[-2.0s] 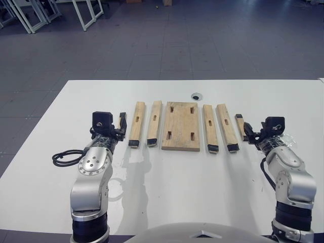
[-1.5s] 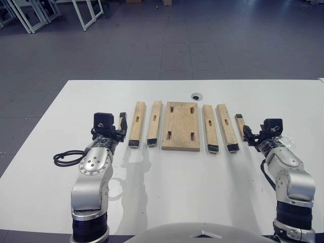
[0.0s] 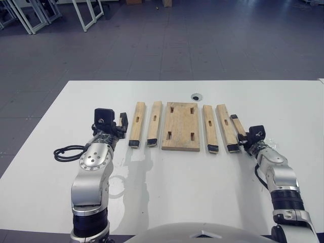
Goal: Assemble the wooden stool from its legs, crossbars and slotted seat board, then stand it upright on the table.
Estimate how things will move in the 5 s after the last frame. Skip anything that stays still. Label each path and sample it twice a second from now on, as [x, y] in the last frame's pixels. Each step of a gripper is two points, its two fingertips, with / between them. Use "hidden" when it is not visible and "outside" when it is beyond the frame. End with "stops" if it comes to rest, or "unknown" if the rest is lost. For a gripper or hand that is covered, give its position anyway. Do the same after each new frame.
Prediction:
short wooden crossbar: [239, 128] [227, 81] [180, 88] [169, 103] [160, 102] [119, 101] [123, 101] [129, 102] [131, 105] [132, 106] [129, 109]
left gripper: [99, 114]/[125, 113] [142, 99]/[156, 99] [160, 91]/[167, 89] [162, 84]/[168, 82] [155, 85]/[159, 84] [111, 86]/[117, 86] [116, 86]/[122, 88] [122, 87]/[127, 89] [124, 89]/[130, 92] [125, 90]/[131, 92] [123, 95]/[129, 97]
right gripper: [238, 134]/[245, 132] [226, 92]/[235, 88] [183, 101]/[192, 95] [172, 115]/[180, 108] [174, 115]/[184, 108] [188, 118]/[207, 108] [190, 119]/[212, 109] stops

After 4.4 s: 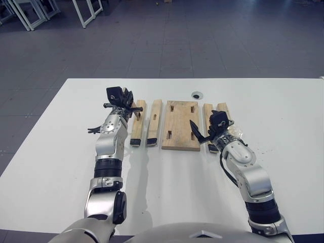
short wooden crossbar: [133, 105] [129, 109] [128, 112] [125, 122] [136, 123] [155, 114] [171, 97] [173, 85] [153, 90] [134, 96] [122, 103]
slotted wooden leg: [138, 123] [135, 124] [134, 124] [131, 125] stops
left gripper: [126, 89]/[132, 91] [122, 95]/[128, 97] [121, 100]/[127, 101] [120, 119]/[127, 120] [132, 125]/[138, 128] [150, 112]/[154, 119] [168, 87]/[175, 96] [172, 72]/[180, 80] [150, 77]/[157, 85] [128, 81]/[135, 90] [115, 88]/[122, 96]
right gripper: [190, 119]/[212, 110] [189, 119]/[212, 109] [189, 119]/[212, 109] [190, 118]/[212, 108] [192, 99]/[217, 90] [193, 77]/[220, 69] [180, 90]/[204, 83] [177, 98]/[200, 89] [184, 99]/[208, 93] [190, 101]/[215, 98] [195, 102]/[220, 101]

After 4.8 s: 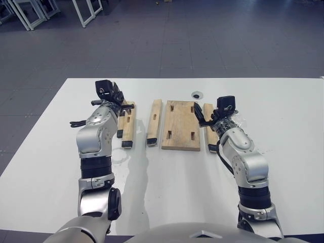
short wooden crossbar: [122, 99] [121, 108] [121, 109] [128, 116] [133, 118] [132, 116] [130, 116] [130, 116] [130, 116] [134, 101] [142, 62]
slotted wooden leg: [129, 125] [129, 125] [128, 125] [134, 131] [139, 134] [138, 132] [137, 132] [137, 132] [137, 132] [144, 117] [162, 82]
left gripper: [114, 84]/[121, 93] [115, 94]/[122, 102] [115, 94]/[122, 102] [124, 103]/[130, 110] [130, 107]/[136, 115] [121, 102]/[133, 105] [109, 82]/[128, 81] [99, 62]/[126, 60] [101, 97]/[130, 96] [122, 150]/[144, 151] [139, 117]/[156, 118]
right gripper: [194, 102]/[220, 101] [195, 102]/[220, 101] [195, 102]/[220, 101] [196, 101]/[221, 100] [196, 101]/[221, 100] [196, 101]/[221, 100] [196, 101]/[221, 100] [196, 102]/[221, 101] [198, 104]/[224, 103] [198, 98]/[220, 99] [192, 75]/[204, 82]

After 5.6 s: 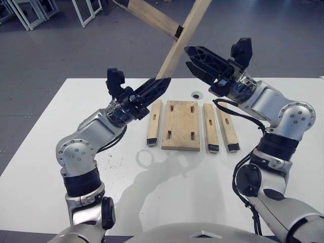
short wooden crossbar: [151, 16] [171, 35] [171, 43] [203, 39] [222, 26] [201, 78] [189, 118] [181, 117] [174, 116] [173, 114] [186, 99]
slotted wooden leg: [183, 39] [208, 59] [212, 60] [227, 66] [241, 54] [223, 90] [211, 130] [204, 125] [198, 120] [196, 115] [207, 102]
slotted wooden leg: [154, 123] [154, 123] [154, 123] [154, 123] [154, 123] [151, 124] [151, 124] [151, 124] [151, 124] [151, 124] [146, 121]
slotted wooden seat board: [181, 126] [181, 126] [181, 126] [181, 126] [184, 126] [160, 165] [160, 164] [162, 161] [163, 159] [164, 158] [172, 142]
left gripper: [160, 78]/[171, 78] [171, 99]/[180, 103] [172, 105]/[181, 110] [134, 88]/[149, 95] [174, 117]/[177, 132] [146, 153]/[138, 171] [141, 146]/[138, 164] [146, 144]/[143, 161] [150, 141]/[148, 160] [151, 141]/[149, 161] [166, 139]/[165, 160]
right gripper: [184, 48]/[186, 62] [191, 61]/[186, 70] [191, 70]/[188, 75] [210, 68]/[207, 74] [223, 54]/[226, 70] [205, 98]/[211, 97] [194, 138]/[200, 134] [188, 135]/[195, 129] [184, 133]/[191, 124] [184, 131]/[190, 120] [193, 116]/[200, 109]

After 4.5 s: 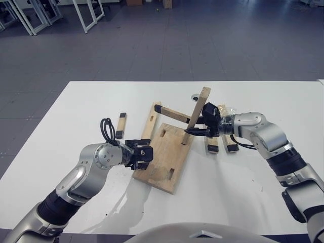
short wooden crossbar: [173, 114] [186, 99] [176, 110] [175, 109] [174, 109] [174, 109] [175, 109] [177, 108] [180, 107] stops
slotted wooden leg: [196, 115] [207, 102] [200, 110] [199, 109] [199, 109] [198, 108] [199, 108] [200, 103] [201, 96] stops
slotted wooden seat board: [164, 158] [172, 142] [167, 157] [168, 156] [168, 155] [168, 154] [169, 154] [181, 152] [194, 149] stops
slotted wooden leg: [227, 128] [227, 128] [227, 128] [227, 128] [227, 128] [227, 128] [235, 123] [229, 87] [207, 50] [165, 87] [150, 102]
left gripper: [151, 141]/[149, 161] [166, 139]/[165, 160] [179, 124]/[184, 146] [156, 129]/[165, 149] [133, 134]/[145, 151] [125, 140]/[139, 155] [132, 146]/[144, 163] [150, 128]/[158, 143] [171, 99]/[174, 109] [175, 96]/[179, 100] [166, 102]/[171, 107]
right gripper: [184, 131]/[190, 120] [193, 116]/[200, 109] [190, 126]/[196, 118] [203, 129]/[215, 121] [216, 131]/[233, 124] [222, 137]/[238, 132] [232, 135]/[244, 132] [235, 111]/[246, 108] [223, 90]/[234, 85] [193, 124]/[200, 113] [199, 138]/[207, 127]

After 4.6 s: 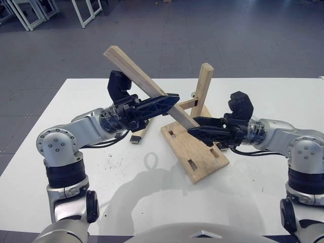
slotted wooden leg: [201, 96] [201, 96] [201, 96] [202, 96] [201, 97] [204, 98] [205, 99] [205, 99] [207, 98] stops
slotted wooden leg: [157, 95] [148, 104] [139, 114] [146, 112] [152, 113] [156, 110] [159, 108] [161, 107] stops
left gripper: [176, 95]/[180, 98] [163, 104]/[168, 110] [150, 113]/[157, 121] [157, 112]/[164, 119] [161, 113]/[167, 121] [165, 111]/[170, 119] [168, 109]/[172, 118] [169, 109]/[173, 118] stops
right gripper: [187, 131]/[193, 118] [202, 139]/[210, 129] [217, 147]/[227, 140] [214, 152]/[218, 144] [213, 154]/[218, 145] [210, 154]/[217, 145] [207, 144]/[215, 137] [193, 116]/[199, 112] [172, 92]/[177, 90] [193, 94]/[198, 92] [244, 100]/[249, 98]

